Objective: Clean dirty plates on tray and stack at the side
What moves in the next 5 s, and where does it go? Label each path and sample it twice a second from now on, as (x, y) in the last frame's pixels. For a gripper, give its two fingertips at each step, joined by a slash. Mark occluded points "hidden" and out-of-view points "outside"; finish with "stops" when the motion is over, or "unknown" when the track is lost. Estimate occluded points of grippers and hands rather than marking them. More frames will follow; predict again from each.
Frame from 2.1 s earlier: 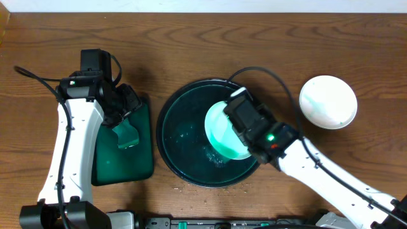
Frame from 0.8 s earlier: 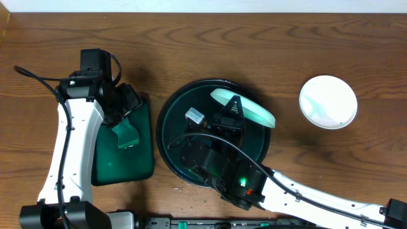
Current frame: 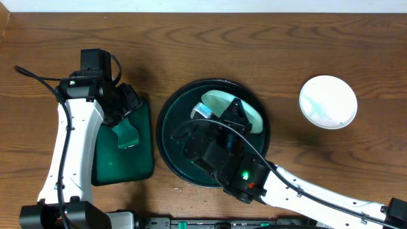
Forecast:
pale green plate: (232, 112) (233, 110) (235, 115) (238, 109) (300, 96) (335, 100) (329, 102) stops
robot's left gripper: (121, 117)/(138, 104) (121, 117)/(138, 104) (121, 117)/(138, 105) (121, 117)/(138, 104) (121, 117)/(138, 104) (121, 116)/(138, 104) (121, 117)/(138, 104) (120, 114)/(139, 102) (111, 107)/(135, 96) (91, 135)/(120, 127) (86, 145)/(120, 136)
robot's right gripper: (237, 100)/(237, 100) (237, 100)/(237, 100) (243, 101)/(243, 101) (263, 100)/(263, 100) (338, 107)/(338, 107) (365, 123)/(365, 123) (350, 115)/(353, 120) (339, 99)/(349, 106) (315, 82)/(344, 80) (308, 91)/(351, 85) (306, 99)/(348, 92)

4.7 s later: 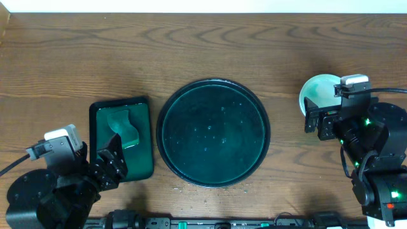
robot's left gripper: (88, 144)/(118, 136) (86, 145)/(120, 136) (86, 145)/(120, 136) (86, 144)/(120, 136) (89, 112)/(124, 113) (103, 119)/(134, 123) (117, 121)/(145, 123) (125, 130)/(151, 130) stops

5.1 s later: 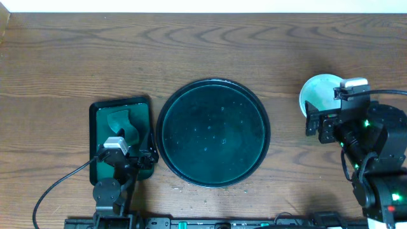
robot's right gripper: (308, 102)/(350, 96) (323, 135)/(370, 133) (309, 123)/(345, 123) (304, 124)/(338, 125) (296, 130)/(329, 130) stops

